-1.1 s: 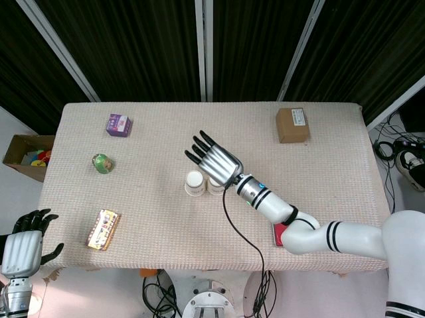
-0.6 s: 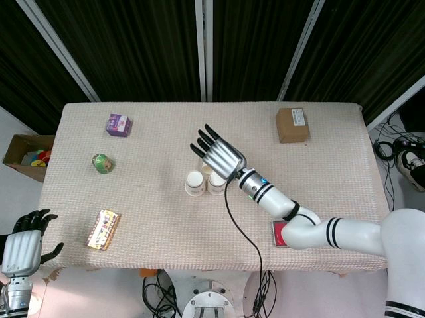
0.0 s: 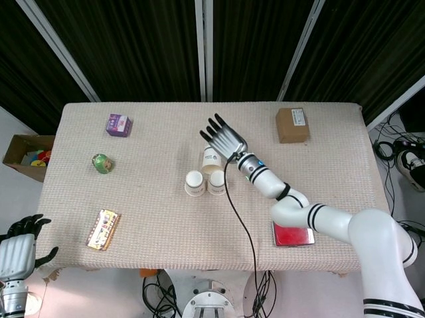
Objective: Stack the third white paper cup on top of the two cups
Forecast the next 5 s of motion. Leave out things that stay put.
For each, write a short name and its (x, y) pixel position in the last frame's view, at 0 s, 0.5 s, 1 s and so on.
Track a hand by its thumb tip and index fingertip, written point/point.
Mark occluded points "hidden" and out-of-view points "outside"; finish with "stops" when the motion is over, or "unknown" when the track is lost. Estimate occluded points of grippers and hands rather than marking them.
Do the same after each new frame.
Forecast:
white paper cup: (211, 160) (211, 160) (211, 160) (211, 159) (213, 157) (226, 149) (286, 169) (278, 179) stops
right hand: (217, 157)/(200, 132) (217, 163)/(197, 127) (218, 167)/(203, 129) (218, 166)/(205, 130) (216, 164)/(206, 133) (227, 157)/(220, 131) (281, 177)/(279, 146) (273, 183)/(273, 146) (293, 187)/(276, 151) (295, 189)/(272, 161) (293, 189)/(275, 164)

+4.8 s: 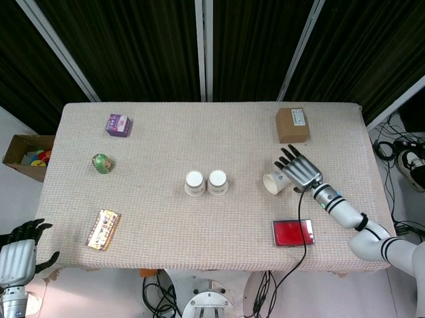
white paper cup: (278, 181) (278, 181) (278, 181) (275, 182) (257, 172) (218, 156) (205, 162) (204, 168) (205, 172) stops
left hand: (58, 252)/(52, 225) (59, 252)/(53, 225) (61, 252)/(55, 225) (62, 251)/(56, 223) (62, 250)/(57, 223) (56, 254)/(50, 227) (55, 257)/(49, 229) (56, 257)/(50, 230) (56, 258)/(49, 230) (54, 254)/(47, 227) (56, 243)/(52, 215)
right hand: (294, 189)/(275, 163) (290, 189)/(276, 164) (286, 189)/(278, 165) (284, 187)/(278, 168) (270, 175)/(256, 157) (229, 158)/(207, 146) (217, 161)/(193, 157) (216, 166)/(192, 162) (216, 168)/(192, 158) (232, 166)/(203, 142) (291, 184)/(282, 146)

